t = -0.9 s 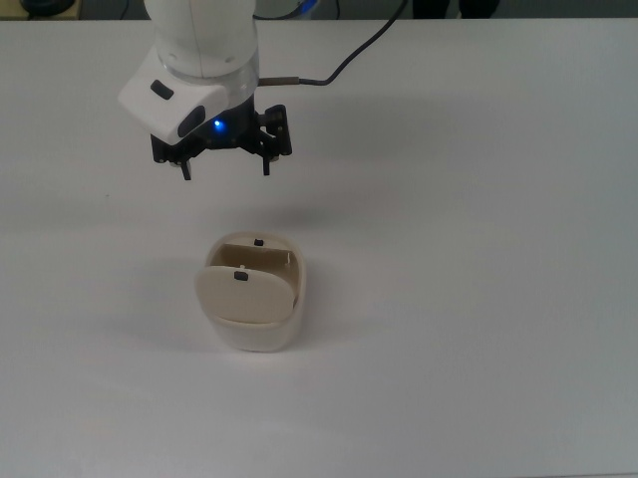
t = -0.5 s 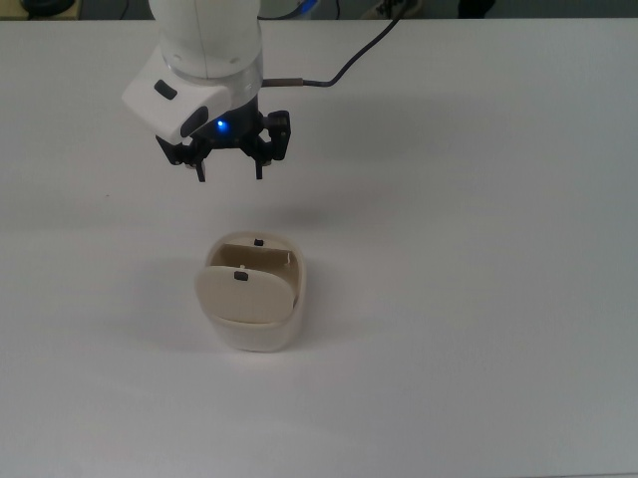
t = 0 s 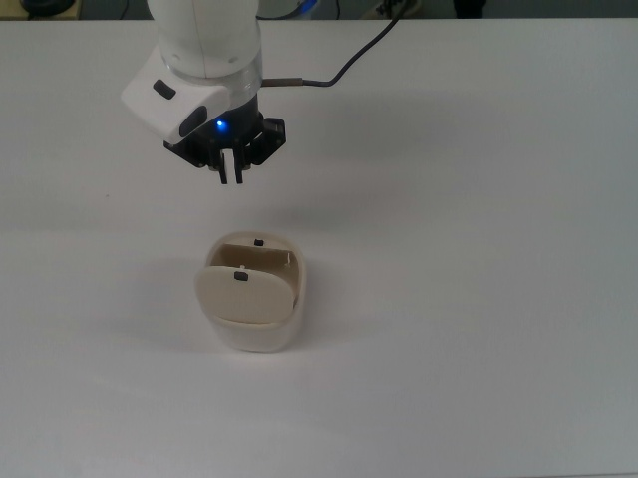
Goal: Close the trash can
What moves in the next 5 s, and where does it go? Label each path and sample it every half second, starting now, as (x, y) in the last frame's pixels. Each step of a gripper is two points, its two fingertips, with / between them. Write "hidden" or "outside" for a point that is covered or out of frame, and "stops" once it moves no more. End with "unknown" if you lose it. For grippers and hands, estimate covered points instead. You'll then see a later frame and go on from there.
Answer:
white trash can lid: (245, 295) (245, 295) (245, 294) (249, 280) stops
gripper: (227, 180)/(242, 179) (245, 231)/(245, 231) (242, 294)/(243, 294) (258, 272)/(258, 272) (254, 263)/(255, 263) (246, 262)/(247, 262) (210, 208)/(220, 209) (197, 195)/(249, 198) (211, 181)/(285, 182) (203, 183)/(276, 182) (195, 170)/(270, 168)

